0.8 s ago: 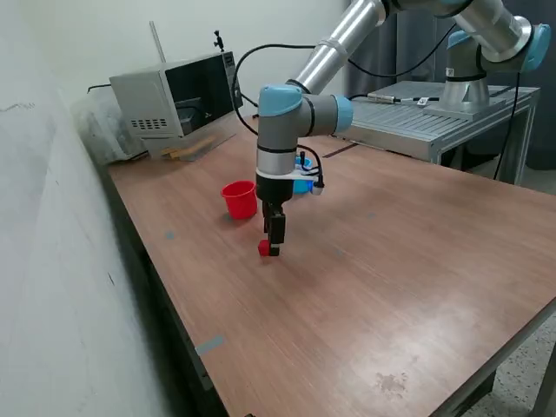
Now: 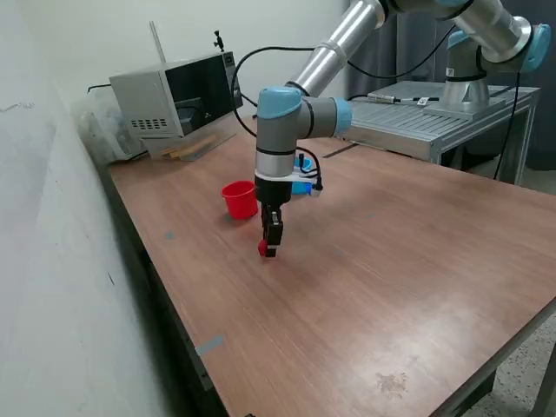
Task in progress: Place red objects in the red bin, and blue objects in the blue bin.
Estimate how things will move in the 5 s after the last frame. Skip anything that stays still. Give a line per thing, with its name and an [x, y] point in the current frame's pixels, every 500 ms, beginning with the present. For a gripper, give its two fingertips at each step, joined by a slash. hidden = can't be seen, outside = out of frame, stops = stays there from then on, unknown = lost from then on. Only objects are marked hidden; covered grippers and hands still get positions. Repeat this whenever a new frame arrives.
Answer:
small red block: [266, 248] [268, 249] [265, 229] [265, 180] [255, 150] [250, 153] [246, 163] [240, 168] [236, 168] [235, 168] hidden
gripper: [269, 251]/[269, 251] [270, 251]/[270, 251] [268, 236]/[268, 236] [267, 180]/[267, 180] [258, 148]/[258, 148] [250, 149]/[250, 149] [248, 166]/[248, 166] [242, 171]/[242, 171] [237, 170]/[237, 170] [237, 170]/[237, 170] [235, 158]/[239, 171]

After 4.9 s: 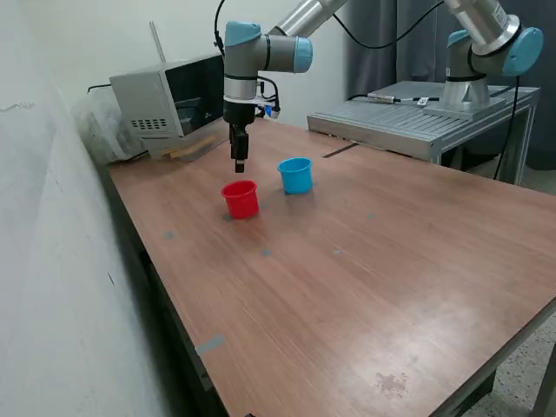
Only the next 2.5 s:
gripper: [235, 158]/[239, 171] [243, 144]/[250, 157] [292, 71]/[310, 77] outside outside outside

